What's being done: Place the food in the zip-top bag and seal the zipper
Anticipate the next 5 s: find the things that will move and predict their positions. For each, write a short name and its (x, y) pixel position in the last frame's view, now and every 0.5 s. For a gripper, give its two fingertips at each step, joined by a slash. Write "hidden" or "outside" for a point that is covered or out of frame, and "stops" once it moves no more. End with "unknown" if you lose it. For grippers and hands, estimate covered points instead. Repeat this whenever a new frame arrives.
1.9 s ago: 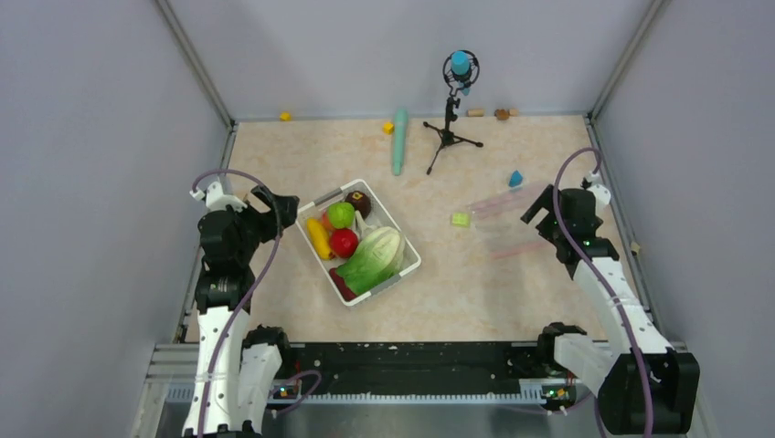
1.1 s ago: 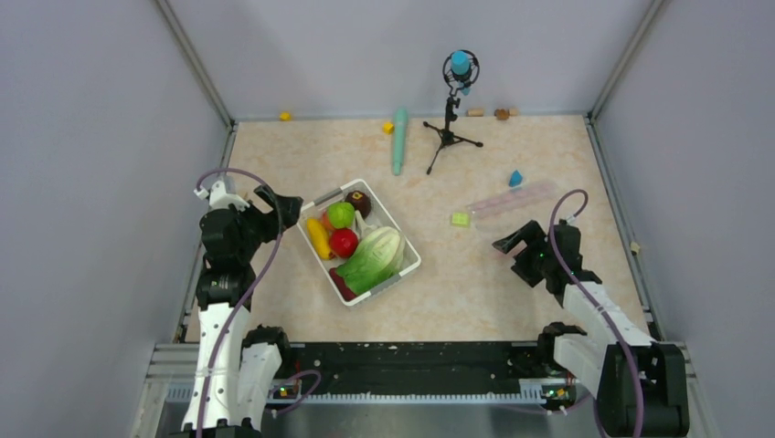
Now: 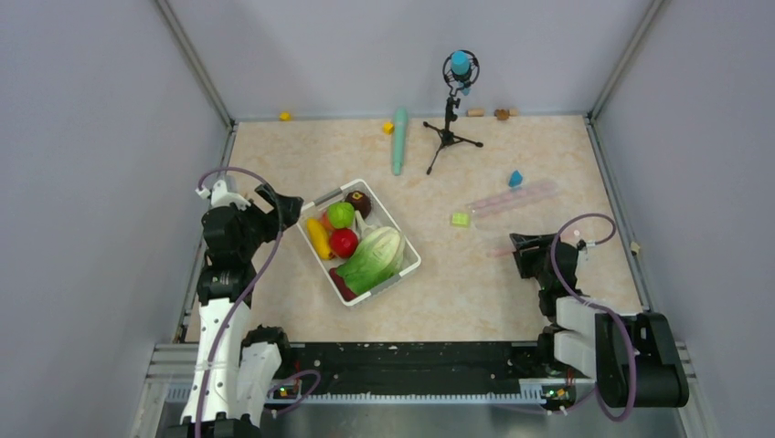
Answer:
clear zip-top bag: (524, 218) (524, 218) (528, 217) (510, 208) (459, 203) (429, 227) (425, 233) (426, 235) (429, 235) stops
robot's left gripper: (276, 215)/(300, 199) (276, 216)/(299, 199) (280, 216)/(304, 201) (326, 211)/(352, 209) (354, 207)/(376, 211) (373, 209)/(392, 213) (389, 220)/(409, 218) (414, 226)/(414, 226) (410, 235)/(410, 235) stops
robot's right gripper: (513, 236)/(516, 251) (520, 249)/(520, 250) (526, 241)/(526, 242) (509, 204)/(509, 204) (467, 208)/(467, 208) (430, 236)/(430, 235) (424, 244)/(424, 243) (418, 245)/(419, 245) (419, 239)/(441, 217) (407, 209)/(436, 195) (406, 208)/(440, 199)

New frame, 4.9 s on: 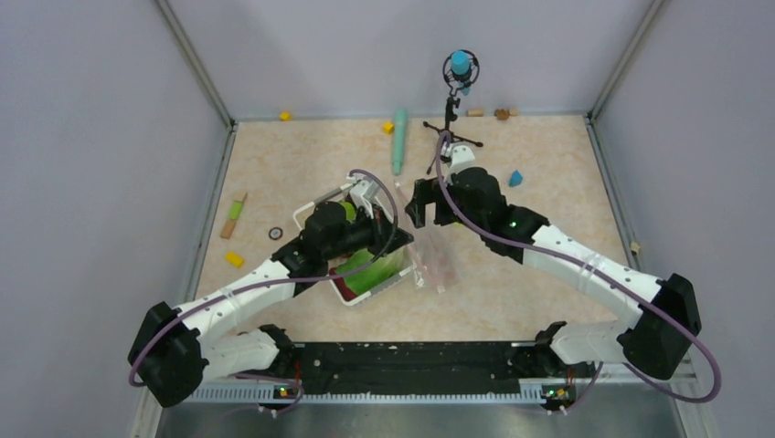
clear zip-top bag: (427, 242) (430, 237) (426, 235) (431, 223) (431, 217) (421, 222) (421, 220) (421, 218) (432, 221) stops
robot's left gripper: (413, 237)/(413, 237) (413, 226)/(413, 226) (404, 224)/(404, 224) (388, 204)/(388, 204) (387, 205)/(387, 205) (393, 214)/(393, 214) (395, 221)/(395, 221) (394, 224)/(398, 224) (371, 225)/(401, 230) (361, 247)/(392, 254) (342, 239)/(375, 241)
robot's right gripper: (407, 208)/(440, 198) (413, 206)/(445, 202) (437, 211)/(438, 210) (470, 201)/(472, 200) (473, 199)/(479, 197) (453, 215)/(464, 211) (445, 212)/(456, 208) (446, 205)/(447, 205) (451, 212)/(452, 211) stops

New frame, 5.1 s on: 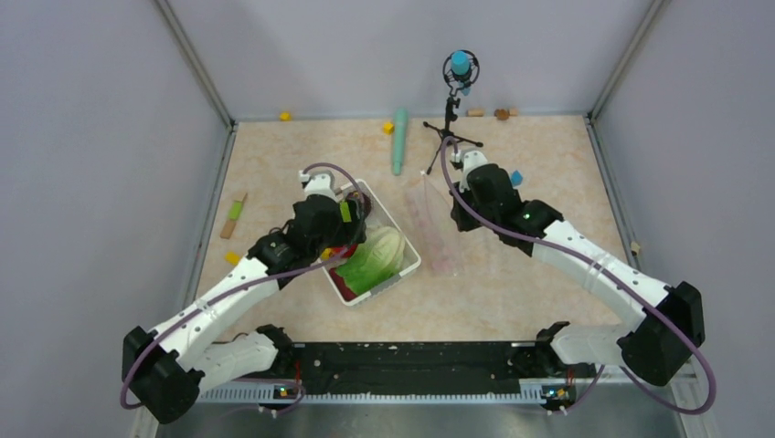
green apple: (341, 214) (341, 214) (341, 214) (360, 195) (415, 200) (429, 202) (422, 204) (423, 212) (440, 237) stops
robot's left gripper: (329, 228)/(363, 225) (322, 226)/(353, 218) (335, 216)/(350, 212) (346, 203)/(363, 199) (406, 201)/(421, 203) (417, 203)/(432, 203) (408, 205)/(425, 204) (410, 210)/(428, 210) (407, 209)/(433, 210) (382, 212)/(410, 211) (404, 213)/(404, 213)
robot's right gripper: (452, 214)/(453, 214) (449, 213)/(450, 213) (447, 212)/(447, 212) (445, 214)/(446, 214) (443, 211)/(443, 211) stops

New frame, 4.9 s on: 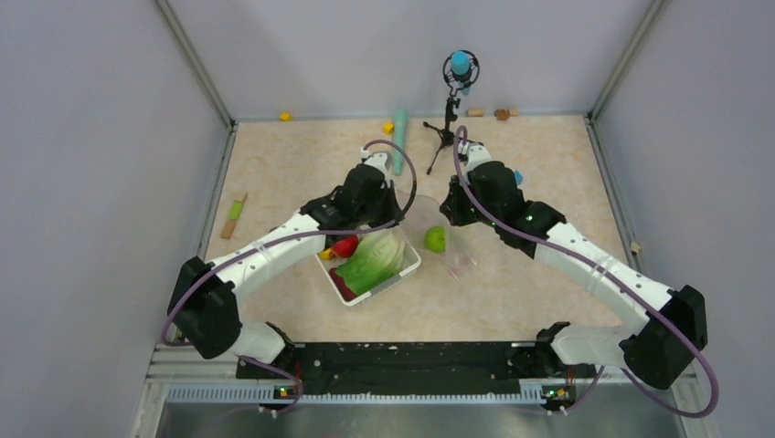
clear zip-top bag: (437, 231) (435, 212) (459, 206) (477, 200) (469, 208) (463, 206) stops
green apple: (436, 240) (421, 217) (460, 219) (489, 224) (476, 239) (474, 241) (475, 243) (475, 244) (475, 244) (474, 243) (467, 245)
red pomegranate: (344, 242) (344, 242) (344, 242) (344, 242) (344, 242) (344, 242) (344, 242) (344, 243) (344, 242) (359, 207) (434, 179)
robot's left gripper: (402, 216)/(402, 216) (433, 186)/(433, 186) (447, 168)/(447, 168) (432, 174)/(433, 174) (417, 193)/(445, 203) (355, 217)/(389, 220) (326, 242)/(357, 233) (329, 248)/(356, 241) (332, 246)/(355, 240) (342, 212)/(366, 207) (421, 174)/(441, 182)
robot's right gripper: (441, 208)/(441, 208) (453, 198)/(460, 196) (480, 181)/(481, 181) (505, 183)/(506, 183) (473, 197)/(473, 196) (467, 198)/(468, 198) (466, 197)/(466, 197) (464, 198)/(464, 198) stops

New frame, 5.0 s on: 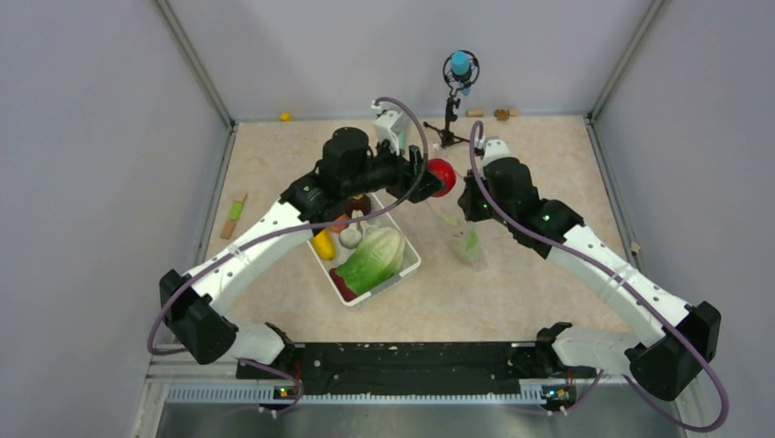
clear zip-top bag: (458, 209) (459, 211) (460, 214) (455, 194) (466, 189) (464, 193) (461, 194) (460, 196) (458, 199) stops
green apple: (466, 246) (465, 244) (472, 248) (464, 231) (478, 233) (477, 237) stops
red pomegranate: (440, 177) (446, 179) (454, 221) (453, 207) (467, 210) (464, 214) (461, 214) (461, 216) (458, 217) (455, 218) (453, 221)
napa cabbage: (373, 259) (373, 259) (373, 259) (373, 259) (373, 259) (373, 259) (374, 259) (379, 252) (388, 216) (410, 187) (430, 162)
robot's left gripper: (424, 174)/(444, 183) (431, 177)/(454, 186) (433, 178)/(459, 190) (395, 187)/(424, 200) (365, 226)/(397, 232) (359, 254)/(390, 259) (358, 264)/(387, 269) (371, 258)/(372, 258) (377, 217)/(379, 218) (412, 166)/(414, 167) (421, 169)/(423, 169)
robot's right gripper: (460, 200)/(460, 200) (459, 200)/(460, 199) (459, 200)/(460, 200) (469, 180)/(470, 180) (481, 176)/(481, 176) (479, 177)/(480, 177) (473, 180)/(474, 180) (470, 186)/(471, 186) (465, 188)/(466, 188) (459, 189)/(460, 189) (453, 187)/(454, 187)

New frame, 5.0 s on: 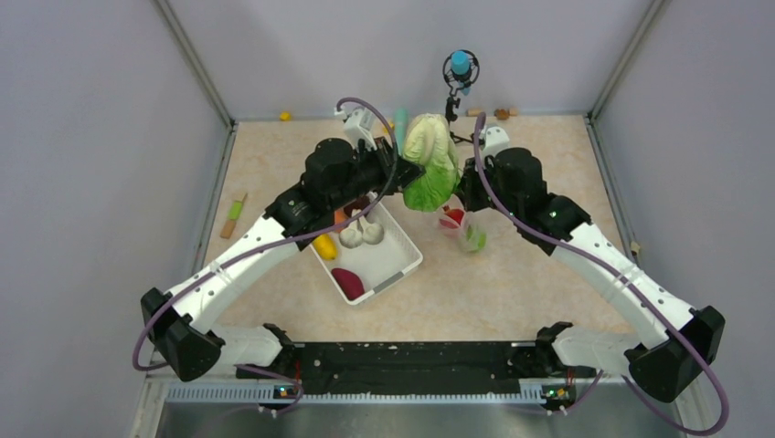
clear zip-top bag: (458, 205) (456, 206) (456, 209) (458, 212) (460, 215) (461, 219) (461, 221) (461, 219) (458, 219) stops
red pomegranate: (453, 221) (451, 226) (450, 231) (457, 236) (465, 241) (467, 242) (466, 236) (470, 234) (469, 235) (445, 237) (449, 235)
napa cabbage: (430, 162) (432, 163) (434, 168) (431, 197) (428, 227) (433, 232) (437, 228) (437, 224) (434, 224) (391, 246) (383, 256)
robot's left gripper: (421, 169)/(423, 169) (427, 159)/(429, 158) (422, 178)/(424, 177) (423, 202)/(425, 203) (420, 230)/(422, 233) (423, 237)/(425, 240) (422, 238)/(429, 247) (411, 226)/(436, 252) (394, 231)/(425, 252) (352, 255)/(388, 267) (357, 247)/(390, 265)
robot's right gripper: (454, 188)/(454, 187) (443, 190)/(444, 190) (451, 181)/(452, 181) (452, 183)/(452, 183) (450, 184)/(450, 184) (451, 192)/(452, 192) (446, 193)/(447, 193) (445, 193)/(445, 193) (439, 196)/(440, 196) (425, 202)/(425, 201) (438, 203)/(439, 203)

